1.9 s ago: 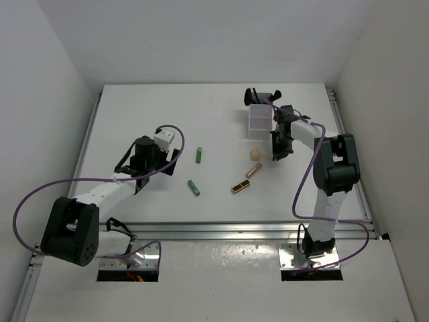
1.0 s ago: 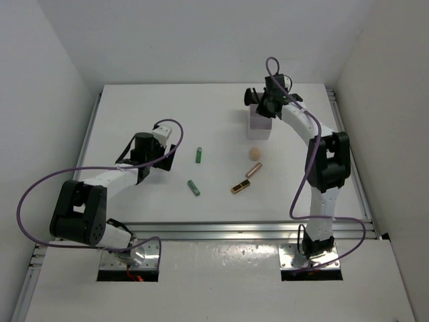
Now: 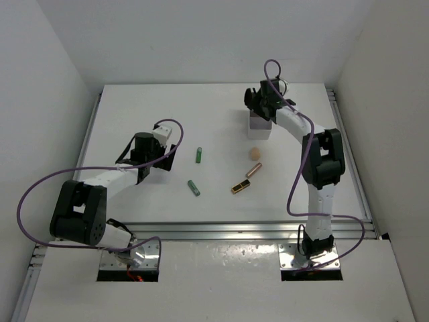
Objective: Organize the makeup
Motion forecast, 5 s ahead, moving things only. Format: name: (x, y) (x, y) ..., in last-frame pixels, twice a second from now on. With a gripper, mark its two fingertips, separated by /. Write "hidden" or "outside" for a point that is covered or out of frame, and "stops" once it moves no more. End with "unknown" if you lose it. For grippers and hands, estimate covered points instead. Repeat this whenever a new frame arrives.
peach makeup sponge: (255, 154) (255, 154) (255, 154) (255, 154) (255, 155) hidden hidden hidden hidden (264, 115) (265, 116)
robot's left gripper: (151, 151)/(171, 159) (151, 151)/(171, 159) (151, 152)/(171, 160) (153, 153)/(172, 162) (153, 152)/(172, 162) (152, 153)/(172, 162) (152, 153)/(171, 162) (152, 152)/(171, 161) (154, 148)/(173, 157) (175, 135)/(191, 147) (191, 145)/(205, 153)
robot's right gripper: (251, 107)/(260, 113) (249, 108)/(261, 116) (250, 126)/(264, 126) (252, 152)/(263, 150) (254, 156)/(255, 156) (255, 113)/(256, 113) (258, 109)/(258, 109) (257, 112)/(258, 110) (257, 115)/(262, 104) (256, 114)/(271, 97) (260, 140)/(278, 134)

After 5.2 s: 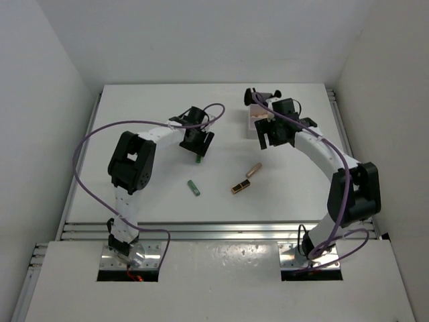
green tube: (198, 155) (201, 151) (230, 129) (268, 105) hidden hidden hidden hidden hidden hidden hidden
robot's left gripper: (192, 150)/(204, 156) (204, 151)/(205, 152) (240, 107)/(242, 108) (269, 111)/(270, 113) (262, 121)/(266, 125) (249, 97)/(258, 108) (191, 108)/(203, 119) (169, 141)/(182, 149) (168, 137)/(181, 145) (169, 139)/(182, 148) (176, 137)/(186, 147)
robot's right gripper: (262, 144)/(281, 139) (270, 150)/(289, 144) (286, 158)/(307, 156) (292, 152)/(313, 149) (289, 154)/(311, 150) (283, 151)/(305, 154) (258, 158)/(275, 166) (249, 163)/(263, 172) (257, 168)/(258, 169) (249, 140)/(253, 141) (250, 105)/(253, 103)

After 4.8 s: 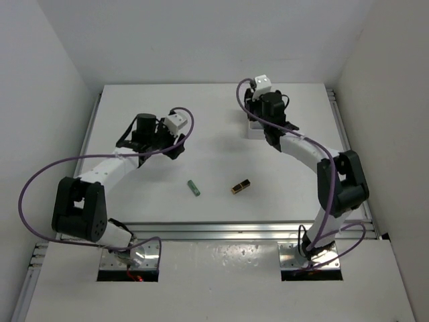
green tube: (194, 188) (194, 188) (194, 188) hidden hidden (196, 188) (217, 155) (252, 106) (263, 110) (260, 115) (257, 117)
rose gold lipstick tube: hidden hidden (252, 113) hidden hidden (260, 126) stops
robot's left gripper: (173, 139)/(184, 149) (177, 140)/(186, 151) (177, 141)/(186, 152) (180, 147)/(182, 164) (196, 182)/(184, 195) (197, 187)/(194, 189) (217, 157)/(216, 159) (252, 108)/(253, 110) (262, 112)/(264, 114) (261, 117)/(262, 119) (256, 120)/(257, 122)
robot's right gripper: (248, 105)/(251, 104) (254, 109)/(257, 108) (251, 116)/(254, 115) (252, 120)/(263, 117) (254, 123)/(273, 117) (261, 147)/(280, 140) (280, 149)/(297, 148) (278, 154)/(295, 152) (283, 154)/(301, 151) (287, 155)/(304, 152) (286, 153)/(305, 150)

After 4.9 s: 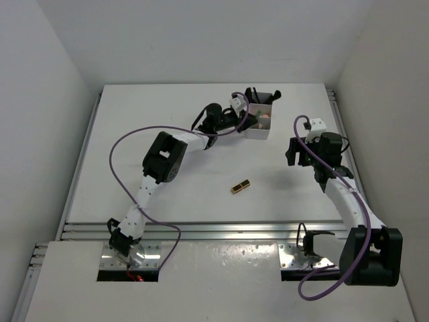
green tube: (257, 117) hidden (255, 127) (255, 127) (255, 127) (255, 127) (255, 127) hidden hidden hidden hidden
black and gold lipstick: (241, 187) (241, 187) (241, 187) (241, 187) hidden (241, 175) (245, 131) (249, 115) (251, 119) (251, 122) hidden
robot's left gripper: (256, 119)/(257, 121) (255, 117)/(260, 125) (244, 97)/(250, 107) (182, 107)/(193, 116) (164, 119)/(177, 128) (160, 124)/(173, 133) (160, 128)/(172, 135) (161, 125)/(172, 130) stops
robot's right gripper: (286, 153)/(305, 150) (286, 153)/(305, 150) (265, 162)/(278, 146) (240, 197)/(238, 179) (235, 193)/(233, 184) (229, 175)/(230, 170) (243, 91)/(246, 90) (247, 108)/(251, 107) (252, 107)/(255, 106) (250, 113)/(254, 111) (250, 116)/(258, 112)

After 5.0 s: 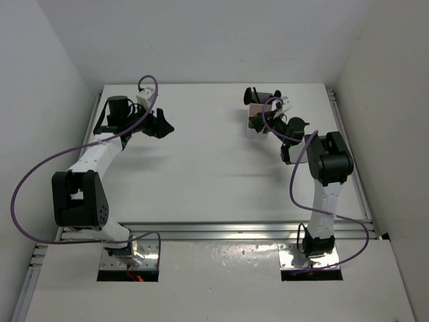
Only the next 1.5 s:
robot's left gripper: (162, 123)/(174, 128) (161, 124)/(172, 129) (147, 149)/(162, 152) (153, 171)/(168, 175)
robot's right gripper: (250, 117)/(257, 113) (262, 108)/(281, 103) (295, 169)/(318, 177) (296, 186)/(321, 195)

